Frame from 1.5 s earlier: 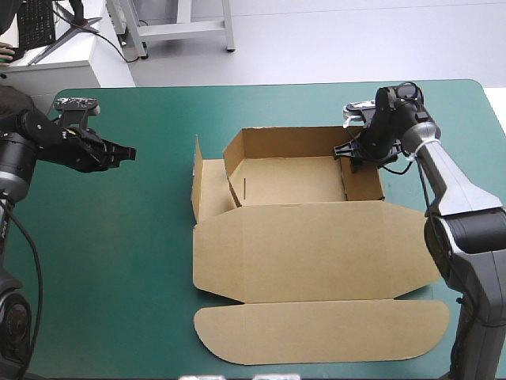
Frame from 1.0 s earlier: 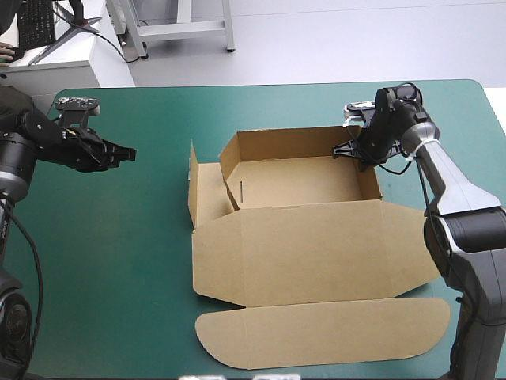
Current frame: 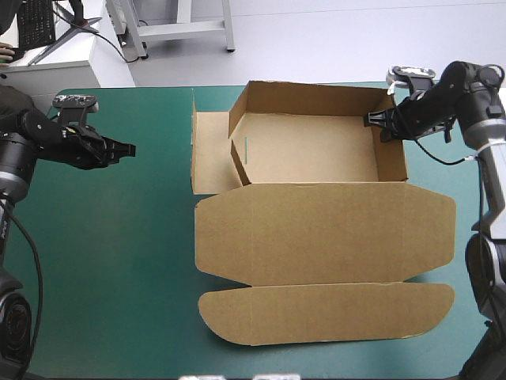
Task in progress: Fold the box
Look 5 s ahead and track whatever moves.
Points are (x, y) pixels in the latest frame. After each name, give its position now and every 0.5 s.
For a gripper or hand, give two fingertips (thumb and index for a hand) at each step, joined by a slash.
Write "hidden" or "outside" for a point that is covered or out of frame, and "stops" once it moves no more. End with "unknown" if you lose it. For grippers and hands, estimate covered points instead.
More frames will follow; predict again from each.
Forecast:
brown cardboard box: (318, 215) (309, 214) (299, 213) (293, 213) (291, 217) (272, 227) (260, 241) (256, 246) (252, 250) (247, 253) (244, 255)
left gripper: (119, 161)/(116, 162) (139, 157)/(137, 159) (158, 153)/(157, 156) (174, 147)/(174, 151) (198, 139)/(198, 143) (202, 143)/(202, 149) (191, 159)/(190, 164) (190, 169)/(188, 173) (191, 176)/(187, 179) (182, 180)/(177, 182) (175, 182)/(166, 184)
right gripper: (382, 141)/(387, 140) (377, 142)/(382, 141) (372, 142)/(378, 141) (370, 142)/(375, 142) (356, 136)/(362, 135) (335, 144)/(340, 143) (314, 151)/(319, 150) (311, 156)/(316, 155) (310, 160)/(315, 160) (308, 164)/(313, 163) (307, 165)/(313, 164)
human hand: (11, 46)/(14, 52) (11, 46)/(14, 52) (11, 46)/(14, 52) (11, 46)/(14, 52) (10, 44)/(13, 51) outside outside outside outside outside (23, 20)/(33, 25)

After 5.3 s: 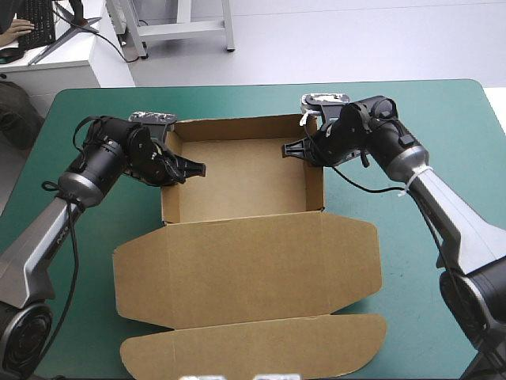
brown cardboard box: (247, 256) (251, 265) (254, 274) (252, 272) (251, 271) stops
left gripper: (178, 183)/(164, 184) (186, 193)/(174, 192) (195, 202)/(183, 199) (200, 201)/(183, 197) (205, 201)/(182, 194) (203, 181)/(175, 172) (192, 157)/(162, 150) (169, 126)/(138, 123) (144, 159)/(98, 149) (132, 220)/(75, 207) (114, 273)/(44, 257)
right gripper: (310, 166)/(315, 165) (314, 180)/(319, 179) (318, 194)/(324, 192) (316, 191)/(330, 190) (314, 189)/(337, 187) (314, 171)/(340, 169) (322, 152)/(350, 151) (323, 149)/(351, 147) (320, 171)/(348, 170) (310, 190)/(338, 187) (312, 195)/(324, 193)
human hand: (24, 21)/(34, 26) (24, 19)/(33, 23) (23, 17)/(32, 21) (23, 18)/(32, 22) (22, 19)/(32, 23) (22, 20)/(31, 25) (20, 22)/(29, 27) (15, 30)/(21, 34) (17, 43)/(22, 49) stops

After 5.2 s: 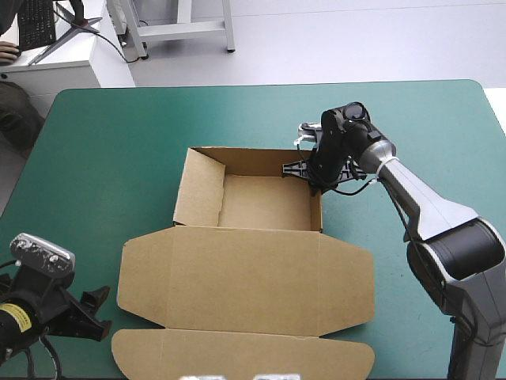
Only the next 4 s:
brown cardboard box: (246, 272) (249, 275) (277, 265) (393, 233) (426, 233) (431, 234) stops
left gripper: (108, 288)/(33, 271) (103, 304)/(33, 290) (100, 313)/(37, 303) (98, 331)/(41, 321) stops
right gripper: (314, 195)/(319, 193) (314, 194)/(320, 193) (337, 185)/(342, 183) (467, 165)/(473, 165) outside outside (486, 198)/(504, 199) (444, 268)/(493, 268) (424, 321)/(478, 319)

